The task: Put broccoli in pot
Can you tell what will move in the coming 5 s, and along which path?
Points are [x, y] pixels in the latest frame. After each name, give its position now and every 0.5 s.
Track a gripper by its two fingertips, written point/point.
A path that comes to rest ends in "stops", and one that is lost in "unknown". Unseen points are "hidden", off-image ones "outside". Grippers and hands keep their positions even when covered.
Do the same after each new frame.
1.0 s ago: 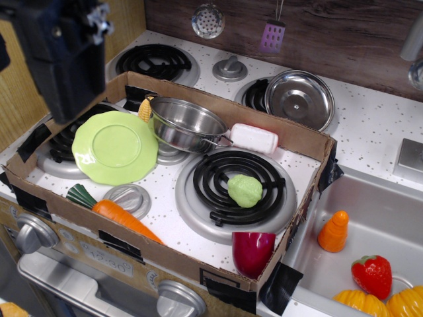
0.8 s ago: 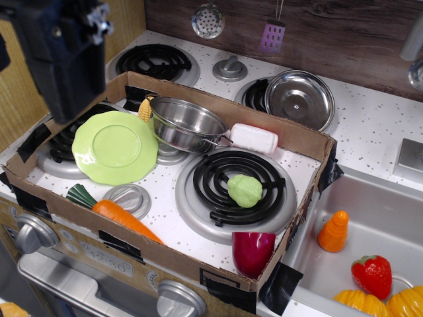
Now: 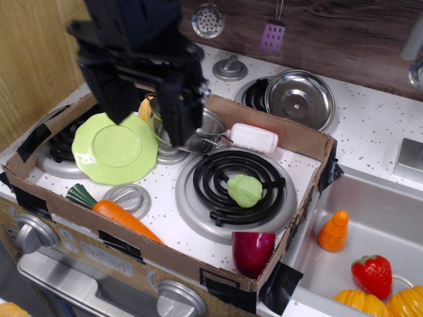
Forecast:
green toy broccoli: [245, 190] [245, 190] [245, 190] [245, 190] [245, 190] [245, 190] [246, 190] [243, 191] [240, 192] [238, 154] [213, 96]
black robot gripper: [118, 123]/[178, 145] [156, 153]/[215, 175] [182, 170]/[235, 190] [192, 167]/[241, 185] [208, 169]/[256, 187] [214, 181]/[264, 198] [221, 193]/[271, 209] [220, 197]/[264, 211] [219, 201]/[258, 214] [217, 164]/[256, 177] [195, 106]/[232, 121]

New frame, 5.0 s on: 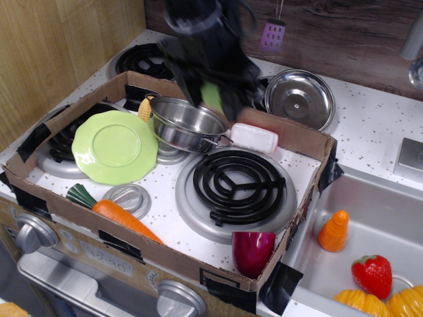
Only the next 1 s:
green toy broccoli: [213, 96] [206, 108] [199, 120]
black robot gripper: [195, 106]/[232, 121] [181, 94]/[215, 111] [168, 82]/[198, 100]

